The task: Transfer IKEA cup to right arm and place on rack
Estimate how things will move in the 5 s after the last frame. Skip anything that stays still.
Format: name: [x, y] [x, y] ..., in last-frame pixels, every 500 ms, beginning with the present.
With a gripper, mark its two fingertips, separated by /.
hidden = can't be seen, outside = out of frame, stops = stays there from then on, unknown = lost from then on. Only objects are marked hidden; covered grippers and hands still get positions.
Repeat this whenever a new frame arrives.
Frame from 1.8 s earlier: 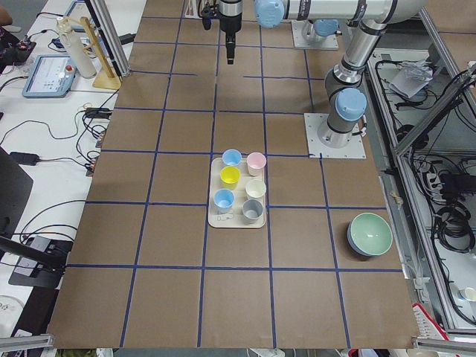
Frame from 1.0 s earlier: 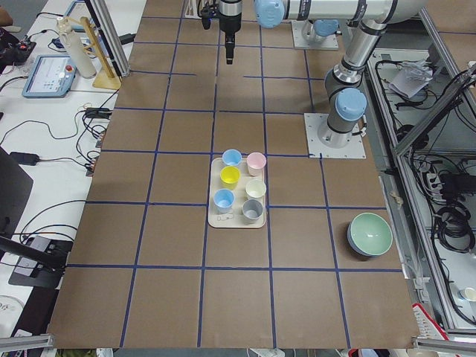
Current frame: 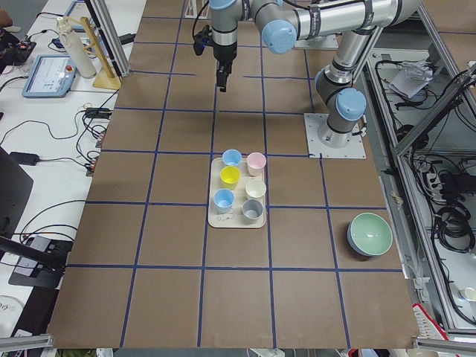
light blue cup: [232, 158] [232, 158] [232, 158] [232, 158] [232, 158] [232, 158] [232, 158] [232, 158] [230, 157] [229, 156] [226, 124]
robot's left gripper: [224, 91]/[229, 75] [218, 129]/[230, 113] [216, 154]/[229, 138] [215, 163]/[230, 149] [215, 169]/[230, 154] [220, 177]/[233, 162] [219, 176]/[232, 161] [219, 174]/[230, 161] [223, 170]/[226, 166] [223, 166]/[224, 166] [222, 142]/[222, 142]

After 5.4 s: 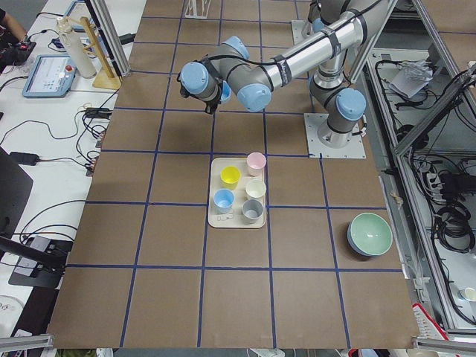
robot's left gripper: [219, 101]/[219, 100] [214, 47]/[214, 46] [216, 16]/[216, 15] outside outside outside outside outside outside outside outside

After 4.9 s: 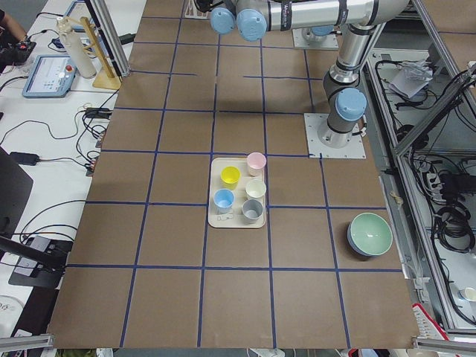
robot's left gripper: outside outside [226, 3]/outside [222, 40]/[221, 17] [218, 60]/[216, 44] [214, 63]/[211, 48] [213, 62]/[212, 47] stops

